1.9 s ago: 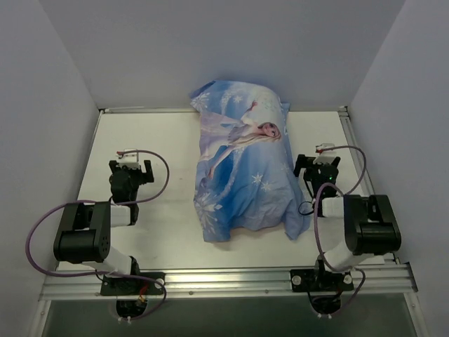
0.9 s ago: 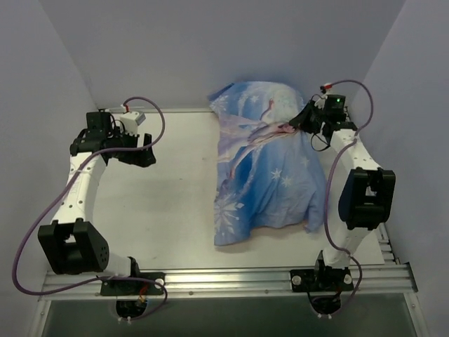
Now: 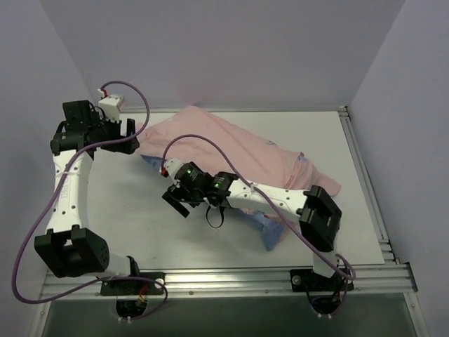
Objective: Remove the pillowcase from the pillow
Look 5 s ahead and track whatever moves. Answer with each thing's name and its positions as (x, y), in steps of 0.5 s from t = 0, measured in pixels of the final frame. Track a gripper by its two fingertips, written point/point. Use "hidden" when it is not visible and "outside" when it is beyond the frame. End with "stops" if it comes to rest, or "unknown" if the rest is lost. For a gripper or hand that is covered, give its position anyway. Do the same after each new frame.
pink and blue pillowcase: (235, 166) (230, 171) (196, 175) (184, 170) (172, 169) (168, 169) (163, 167) (163, 168) (163, 168) (161, 168) (153, 183)
white pillow: (223, 161) (219, 166) (184, 170) (173, 166) (161, 164) (161, 163) (161, 161) (161, 161) (161, 161) (160, 160) (151, 179)
robot's left gripper: (118, 139)/(140, 145) (158, 151)/(163, 153) (118, 163)/(120, 163) (174, 114)/(194, 132) (211, 154)/(213, 157) (192, 150)/(192, 150) (153, 147)/(153, 147) (193, 113)/(210, 134) (219, 156)/(229, 176) (215, 166)/(215, 166) (212, 177)/(212, 177)
robot's right gripper: (178, 207)/(194, 187) (248, 140)/(272, 138) (259, 161)/(278, 161) (234, 146)/(240, 145) (228, 153)/(239, 152) (225, 163)/(225, 163) (241, 182)/(241, 182) (235, 179)/(235, 179) (236, 177)/(236, 177) (248, 172)/(248, 172) (242, 156)/(242, 156)

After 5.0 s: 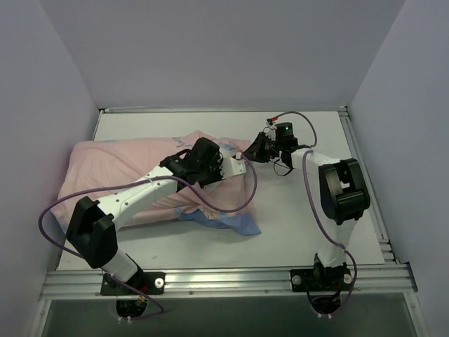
pink and blue pillowcase: (153, 184) (149, 192) (148, 192) (147, 191) (146, 175) (144, 174) (141, 171) (139, 174) (137, 177) (133, 179) (131, 176)
white pillow: (151, 180) (144, 187) (144, 187) (144, 184) (147, 166) (146, 165) (148, 160) (149, 161) (146, 165) (144, 166) (141, 166)
robot's left gripper: (213, 177)/(213, 177) (207, 178)/(207, 178) (205, 177)/(205, 178) (199, 175)/(199, 175) (198, 128)/(198, 128) (204, 128)/(204, 128) (190, 104)/(191, 104) (190, 104)/(191, 104) (190, 109)/(191, 109) (189, 115)/(193, 117) (140, 150)/(162, 166)
robot's right gripper: (241, 155)/(241, 155) (232, 132)/(243, 132) (216, 158)/(221, 157) (232, 160)/(232, 160) (233, 149)/(244, 149) (204, 148)/(216, 146) (222, 171)/(223, 171) (226, 182)/(236, 181) (213, 140)/(230, 130) (192, 150)/(194, 149) (197, 149)/(198, 149)

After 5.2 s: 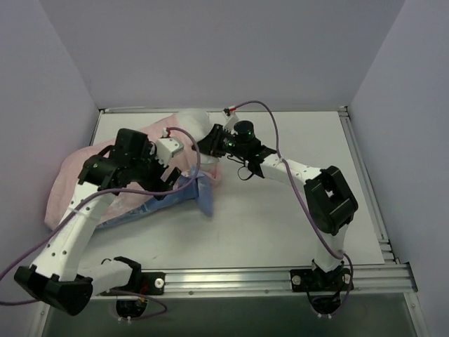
pink and blue pillowcase: (130, 174) (131, 174) (156, 169) (174, 168) (179, 169) (184, 163) (185, 163) (180, 161) (172, 147) (168, 140) (171, 143)
white pillow: (139, 166) (143, 165) (183, 160) (208, 159) (210, 160) (224, 156) (233, 161) (226, 176) (214, 183) (209, 183) (210, 182)
robot's left gripper: (154, 173)/(172, 191) (185, 174)/(185, 174) (139, 168)/(139, 168) (119, 164)/(140, 177) (121, 215)/(138, 226) (122, 194)/(122, 194) (72, 151)/(72, 151) (90, 117)/(90, 117) (88, 56)/(88, 56) (98, 46)/(98, 46) (95, 47)/(95, 47)
robot's right gripper: (191, 148)/(192, 148) (194, 147)/(195, 147) (263, 146)/(264, 146) (280, 150)/(281, 150) (280, 147)/(281, 147) (283, 147)/(284, 148) (315, 142)/(316, 143) (275, 105)/(280, 105) (252, 174)/(261, 173) (237, 181)/(255, 177) (227, 194)/(243, 189)

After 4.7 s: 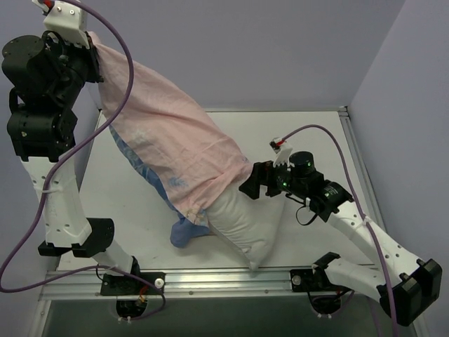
pink and blue pillowcase: (168, 140) (174, 146) (234, 148) (254, 145) (227, 137) (222, 138) (210, 140) (182, 160) (182, 160) (188, 165) (179, 158)
white pillow: (209, 183) (210, 181) (262, 164) (279, 160) (253, 172) (253, 174) (250, 170) (235, 173) (235, 172) (235, 174) (228, 171)
robot's left gripper: (97, 47)/(97, 47) (85, 46)/(85, 46) outside (83, 54)/(98, 59) (236, 148)/(245, 171) (248, 139)/(251, 145) (220, 114)/(220, 114) (208, 127)/(208, 127) (206, 127)/(206, 127) (193, 126)/(207, 135) (101, 144)/(123, 143)
robot's right gripper: (239, 188)/(257, 182) (239, 179)/(239, 179) (303, 151)/(303, 151) (295, 148)/(296, 149) (265, 175)/(265, 175) (265, 180)/(266, 180) (266, 176)/(266, 176) (266, 145)/(283, 144) (229, 156)/(249, 151) (235, 154)/(236, 154) (237, 152)/(238, 152)

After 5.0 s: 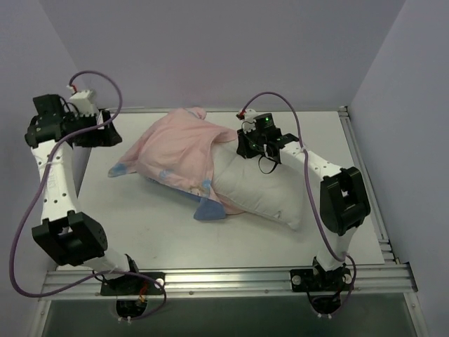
pink and blue pillowcase: (179, 158) (179, 158) (181, 158) (188, 153) (183, 129) (172, 121) (163, 128) (182, 153) (171, 179) (160, 188) (161, 184)
white pillow: (228, 171) (228, 171) (228, 171) (241, 173) (240, 165) (230, 151) (231, 154) (241, 174) (232, 195) (226, 202) (228, 202)
robot's left gripper: (103, 139)/(125, 139) (116, 161)/(133, 149) (152, 159)/(156, 154) (128, 138)/(128, 138) (99, 84)/(99, 84) (60, 65)/(60, 65) (42, 83)/(42, 83) (61, 102)/(61, 102) (94, 142)/(117, 142) (217, 157)/(229, 176) (223, 162)/(225, 165)
robot's right gripper: (237, 152)/(238, 152) (236, 153)/(237, 152) (237, 153)/(238, 152) (257, 152)/(258, 151) (265, 148)/(266, 148) (267, 134)/(268, 134) (264, 134)/(265, 134) (271, 143)/(272, 143) (249, 176)/(250, 175) (242, 180)/(243, 179) (244, 181)/(245, 180)

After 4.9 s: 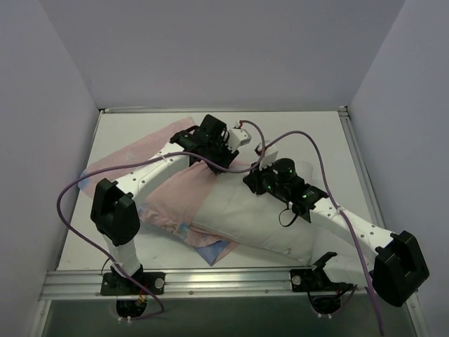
pink and blue pillowcase: (161, 185) (160, 180) (150, 172) (144, 175) (144, 173) (140, 163) (142, 149) (158, 146) (119, 175) (114, 185) (145, 173)
white pillow: (227, 204) (231, 199) (224, 192) (212, 177) (211, 174) (209, 158) (214, 144) (231, 138) (258, 152) (273, 161) (272, 161)
robot's left gripper: (223, 165)/(227, 171) (212, 146)/(212, 146) (162, 137)/(162, 137) (137, 103)/(158, 112) (105, 194)/(126, 193) (111, 202)/(130, 211) (115, 182)/(115, 182) (100, 158)/(100, 158) (42, 114)/(42, 114) (118, 82)/(122, 84) (108, 151)/(131, 158)
robot's right gripper: (243, 180)/(244, 179) (245, 182)/(246, 181) (254, 175)/(254, 174) (249, 148)/(269, 144) (224, 185)/(244, 176) (222, 168)/(240, 161) (241, 153)/(241, 153) (266, 143)/(267, 143) (329, 144)/(330, 144) (314, 127)/(333, 134) (308, 126)/(333, 133)

